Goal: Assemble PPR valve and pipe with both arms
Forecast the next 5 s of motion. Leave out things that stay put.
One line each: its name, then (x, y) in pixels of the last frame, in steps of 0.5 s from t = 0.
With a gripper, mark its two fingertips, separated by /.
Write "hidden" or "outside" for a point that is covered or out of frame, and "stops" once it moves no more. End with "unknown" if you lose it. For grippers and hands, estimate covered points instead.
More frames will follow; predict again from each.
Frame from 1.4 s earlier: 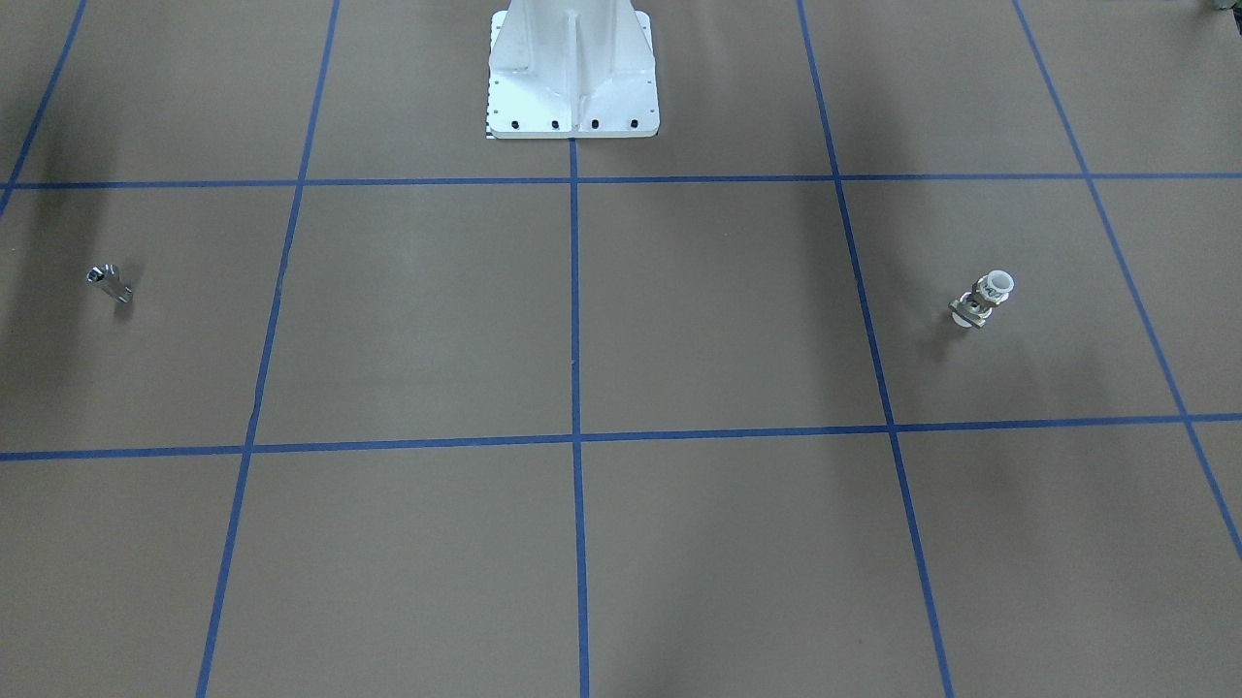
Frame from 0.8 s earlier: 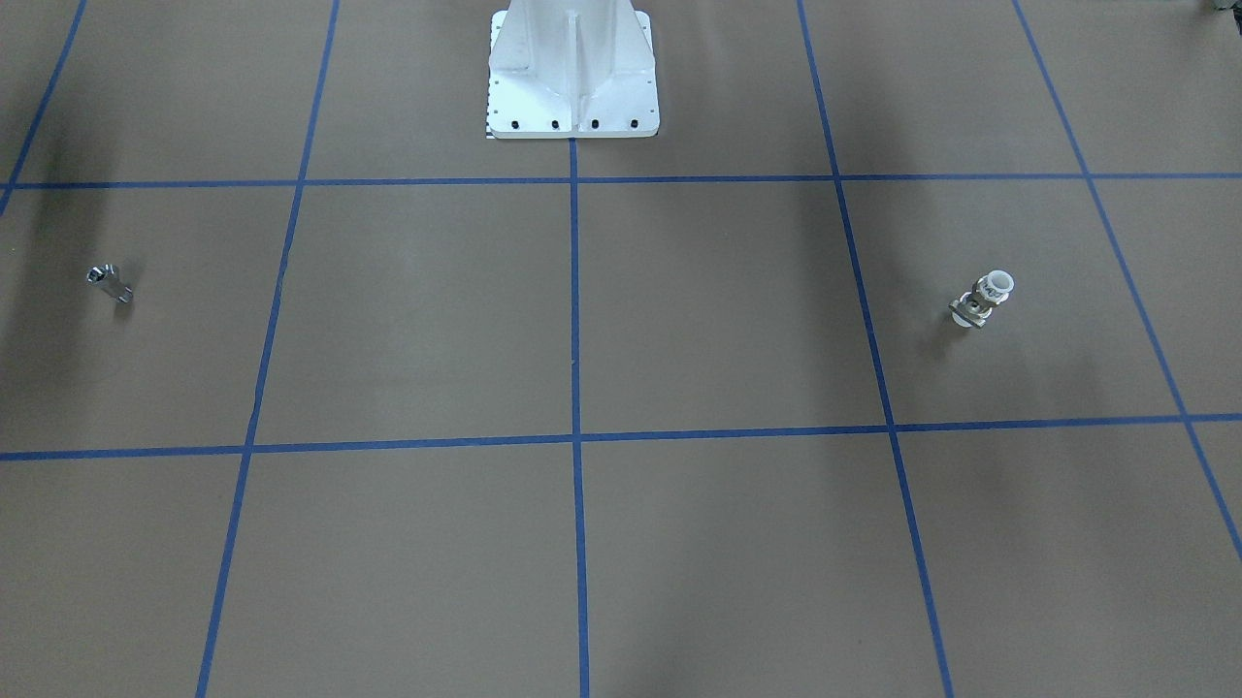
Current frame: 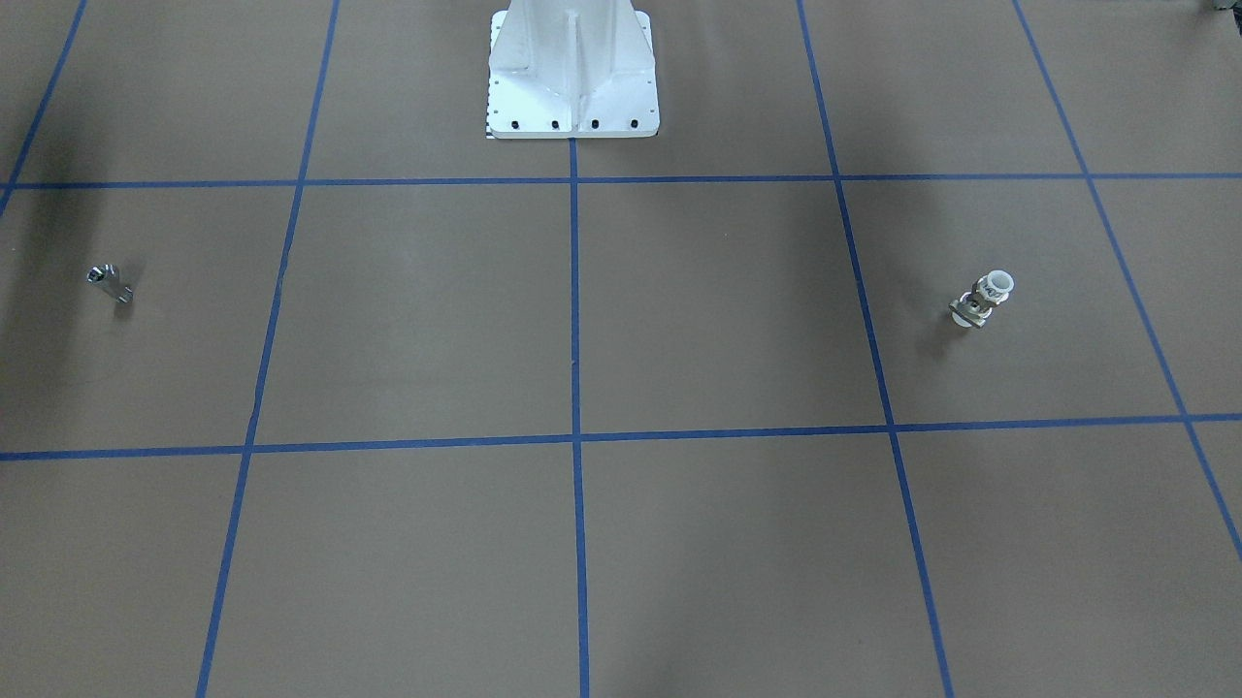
white PPR valve: (982, 301) (982, 301) (982, 301) (982, 301) (982, 301) (982, 301) (982, 301) (980, 299) (935, 285) (823, 273) (728, 273)
robot's left gripper: outside outside (1171, 257)/(1101, 228) (1087, 282)/(1016, 260) (1040, 283)/(972, 260) (1018, 307)/(952, 284) (1013, 314)/(951, 292) (994, 311)/(959, 298) (968, 291)/(936, 281) (861, 280)/(831, 274) (716, 261)/(684, 260)

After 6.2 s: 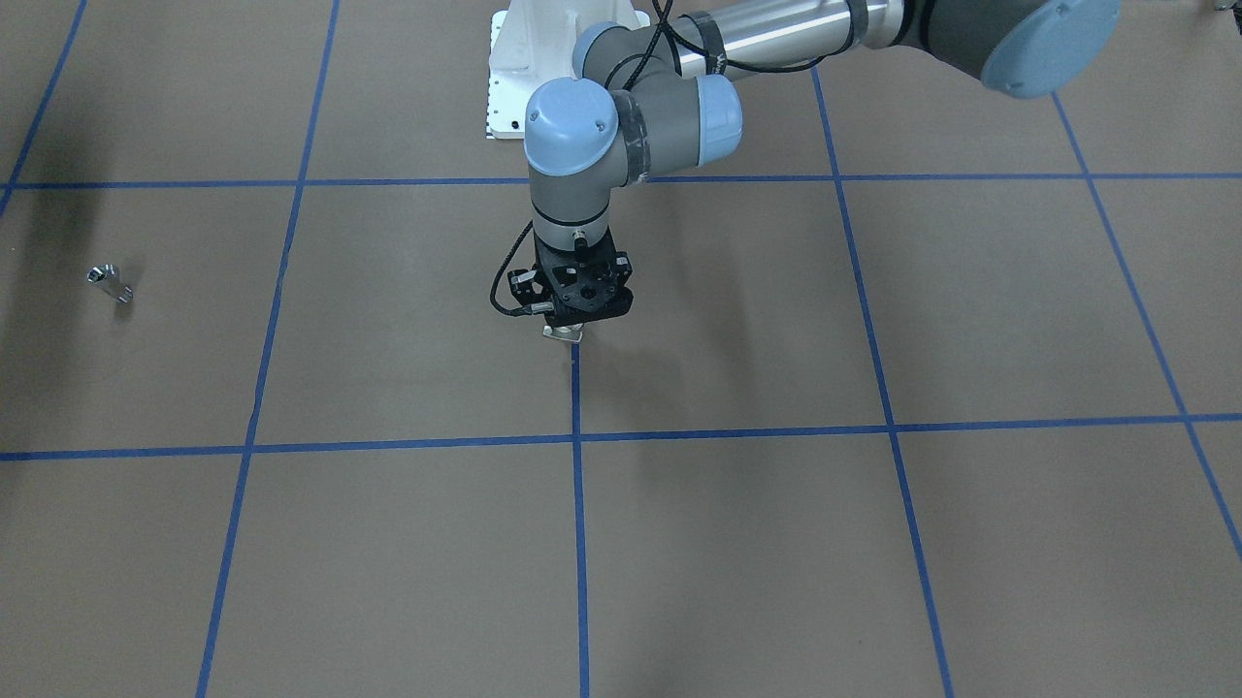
robot's left gripper: (586, 319)/(553, 325) (586, 322)/(554, 327) (589, 322)/(555, 327) (596, 316)/(540, 322) (631, 255)/(561, 255) (814, 190)/(735, 175) (1081, 181)/(992, 157) outside/(1200, 141) outside/(1223, 138) stops
robot's right gripper: outside outside outside outside outside outside outside (80, 253)/outside (101, 273)/(22, 288) (131, 275)/(54, 288) (134, 275)/(63, 288)

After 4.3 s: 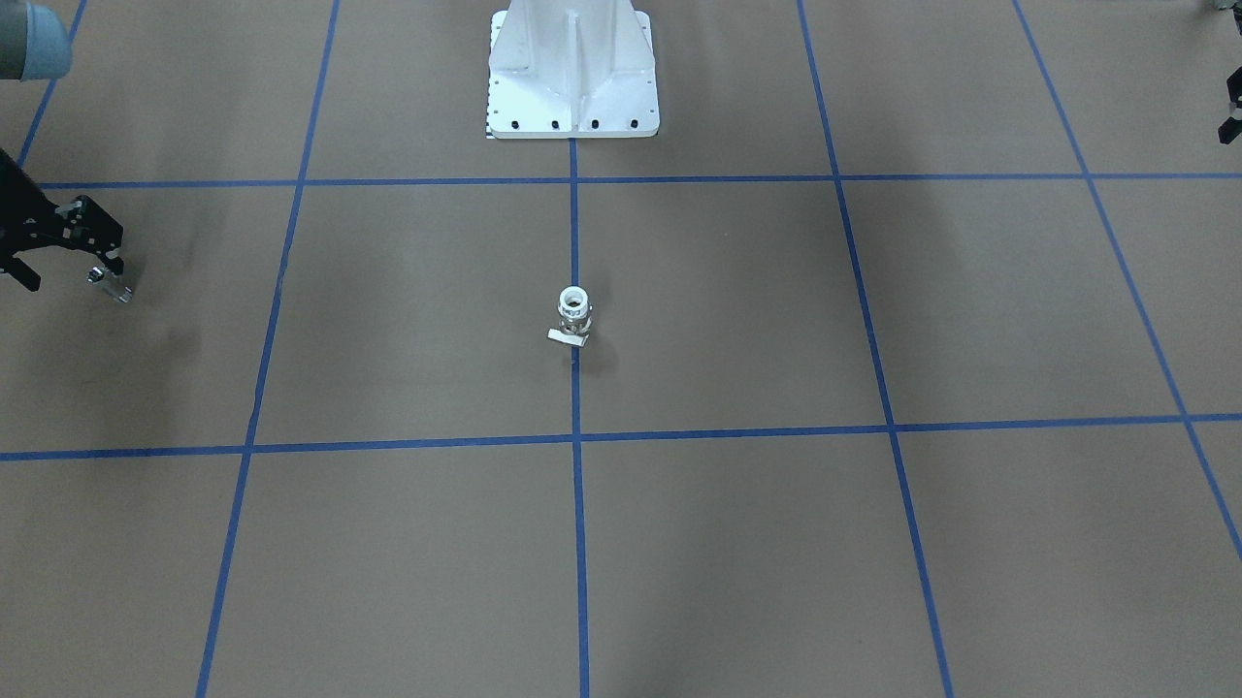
small metal pipe fitting: (109, 283) (109, 283) (109, 283) (109, 283) (111, 282) (113, 282) (125, 283) (146, 287) (237, 274) (380, 248) (479, 250)
robot's left gripper: outside/(1223, 140) outside/(1223, 141) outside/(1223, 141) outside/(1224, 143) outside/(1223, 144) outside/(1223, 146) outside/(1224, 149) outside/(1240, 167) outside outside outside
robot's right gripper: (117, 273)/(40, 288) (138, 275)/(62, 288) (128, 277)/(68, 288) (124, 284)/(82, 292) (126, 285)/(86, 293) (121, 287)/(98, 292) (128, 282)/(105, 287) (145, 290)/(123, 296) (219, 278)/(196, 283) (393, 252)/(369, 252) (516, 257)/(493, 254)

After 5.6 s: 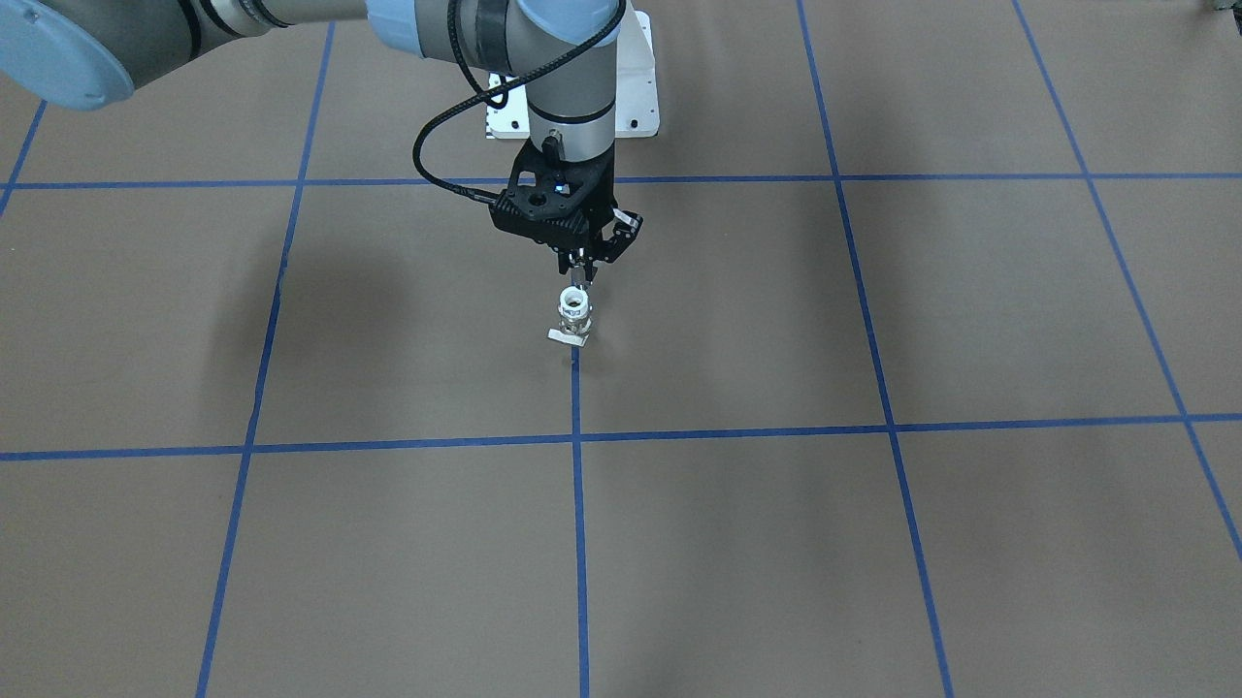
robot's right gripper: (589, 280)/(568, 274) (584, 287)/(563, 280) (581, 293)/(560, 286) (583, 294)/(562, 288) (584, 296)/(562, 289) (583, 295)/(562, 288) (582, 295)/(561, 288) (582, 296)/(560, 290) stops

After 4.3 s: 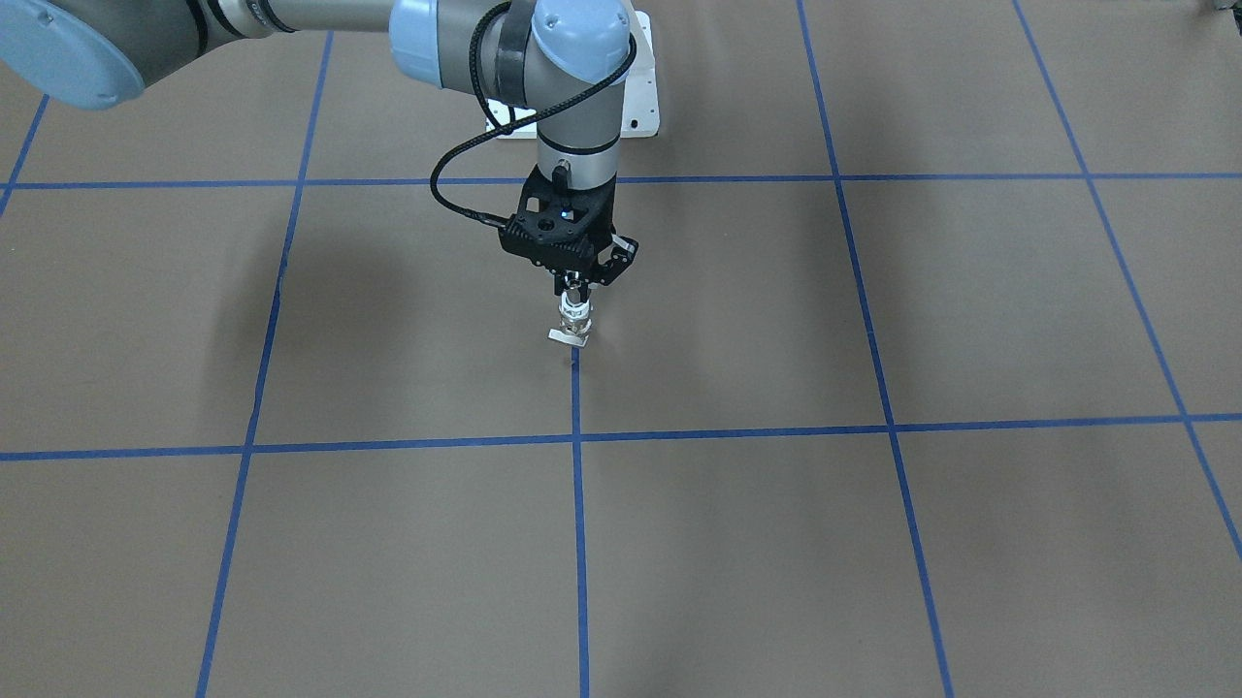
robot's right gripper: (584, 302)/(563, 296) (582, 304)/(561, 298) (583, 305)/(562, 299) (586, 305)/(564, 299) (584, 306)/(562, 300) (593, 309)/(548, 298) (602, 315)/(528, 299) (541, 341)/(459, 326) (340, 362)/(248, 359) (154, 366)/(52, 375) outside

